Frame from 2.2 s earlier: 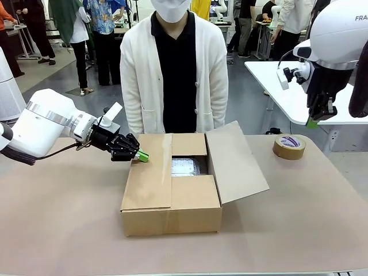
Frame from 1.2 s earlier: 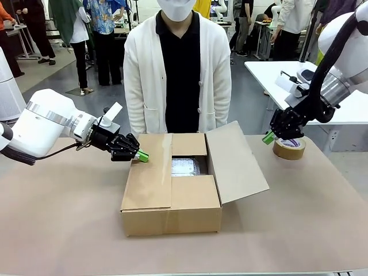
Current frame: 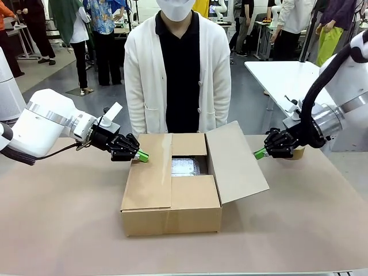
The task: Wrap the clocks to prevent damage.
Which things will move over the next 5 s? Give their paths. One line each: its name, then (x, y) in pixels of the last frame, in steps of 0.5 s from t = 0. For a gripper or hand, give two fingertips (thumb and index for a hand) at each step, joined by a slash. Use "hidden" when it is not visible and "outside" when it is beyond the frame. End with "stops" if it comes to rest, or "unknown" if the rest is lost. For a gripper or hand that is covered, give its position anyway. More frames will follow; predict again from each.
brown cardboard box: (184, 180) (182, 179) (179, 179) (172, 182) stops
roll of brown packing tape: (289, 147) (289, 147) (289, 147) (289, 147) (289, 147) (287, 146) (261, 133) (203, 104) (189, 110) (185, 118) (181, 126)
hand on the left: outside outside outside outside outside outside (164, 124)/(162, 134) (187, 94)/(190, 108) (183, 97)/(184, 109) (177, 104)/(179, 114) (172, 112)/(174, 120)
hand on the right: outside outside outside outside outside (275, 136)/(286, 138) (254, 125)/(261, 129) (213, 102)/(210, 109) (202, 107)/(205, 118) (190, 107)/(196, 119) (178, 107)/(186, 120)
robot's right gripper: (256, 157)/(256, 157) (243, 154)/(243, 154) (229, 158)/(229, 158) (208, 167)/(208, 167) (207, 170)/(207, 170) (205, 167)/(205, 167) stops

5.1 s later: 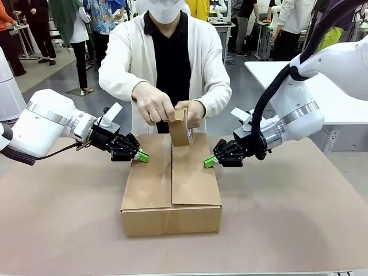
roll of brown packing tape: (181, 128) (178, 140) (174, 143) (172, 145) (171, 148) (171, 144) (171, 139) (170, 130) (167, 122) stops
hand on the left: (171, 113)/(173, 121) (173, 145)/(171, 154) (171, 182)/(169, 193) (173, 194)/(171, 206) (175, 207)/(173, 219) (182, 201)/(175, 218) (189, 195)/(177, 218) stops
hand on the right: (175, 108)/(184, 121) (175, 125)/(186, 139) (171, 131)/(182, 144) (171, 137)/(182, 149) (171, 143)/(182, 154) (169, 134)/(180, 145) (168, 124)/(178, 136) (166, 114)/(175, 122) (162, 107)/(173, 115) (165, 107)/(173, 114) (169, 111)/(174, 116)

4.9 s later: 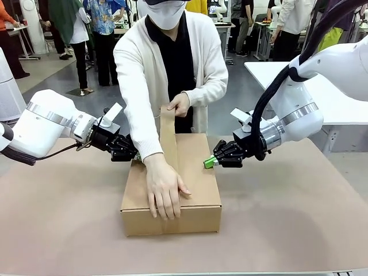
roll of brown packing tape: (168, 118) (170, 128) (170, 134) (173, 136) (197, 126) (269, 133) (294, 147) stops
hand on the left: (191, 194)/(178, 217) (191, 194)/(178, 217) (189, 193)/(175, 214) (187, 137)/(182, 152) (182, 131)/(179, 141) (174, 134)/(172, 139) (155, 131)/(154, 137) (144, 137)/(141, 144) (143, 132)/(139, 138) (139, 132)/(137, 145) (131, 138)/(129, 162)
hand on the right: (168, 109)/(174, 114) (170, 121)/(176, 123) (171, 128)/(177, 131) (172, 127)/(178, 132) (193, 116)/(202, 123) (256, 122)/(263, 126) (247, 133)/(253, 138) (211, 137)/(214, 142) (206, 130)/(211, 137) (206, 128)/(214, 146) (206, 135)/(214, 163)
robot's left gripper: (148, 160)/(148, 160) (148, 160)/(148, 160) (148, 160)/(148, 160) (148, 160)/(148, 160) (148, 160)/(148, 160) (148, 160)/(148, 160) (148, 160)/(148, 160) (148, 160)/(148, 160) (135, 157)/(135, 157) (83, 121)/(83, 121) (60, 116)/(60, 116)
robot's right gripper: (205, 165)/(205, 165) (205, 165)/(205, 165) (205, 165)/(205, 165) (205, 165)/(205, 165) (205, 165)/(205, 165) (205, 165)/(205, 165) (205, 165)/(205, 165) (205, 165)/(205, 165) (211, 149)/(211, 149) (256, 122)/(256, 122) (275, 128)/(275, 128)

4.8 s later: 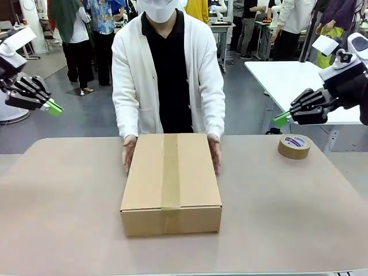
brown cardboard box: (171, 185) (170, 174) (179, 144) (205, 124) (241, 99) (264, 90) (283, 88) (301, 88) (317, 89) stops
hand on the left: (125, 145)/(128, 171) (140, 128)/(132, 148) (146, 109)/(140, 129) (163, 98)/(163, 113) (200, 84)/(209, 95) (232, 83)/(248, 91) (261, 83)/(276, 90) (286, 83)/(301, 90) (302, 86)/(316, 93) (304, 87)/(316, 94) (305, 87)/(316, 94)
hand on the right: (209, 140)/(217, 173) (200, 128)/(208, 147) (200, 108)/(209, 123) (209, 93)/(217, 105) (225, 76)/(233, 80) (234, 70)/(240, 76) (251, 70)/(256, 76) (268, 70)/(273, 76) (285, 73)/(289, 78) stops
robot's left gripper: (60, 114)/(60, 114) (59, 115)/(59, 115) (59, 114)/(59, 114) (54, 114)/(58, 109) (40, 115)/(52, 105) (34, 121)/(54, 105) (32, 122)/(51, 106) (15, 101)/(40, 87) outside outside/(3, 87) outside/(8, 89)
robot's right gripper: (275, 123)/(275, 123) (277, 125)/(277, 125) (277, 125)/(277, 125) (279, 121)/(280, 126) (282, 122)/(284, 133) (286, 122)/(290, 140) (287, 122)/(292, 140) (302, 93)/(311, 107) (333, 85)/(352, 96) (325, 89)/(342, 100) (326, 89)/(343, 100)

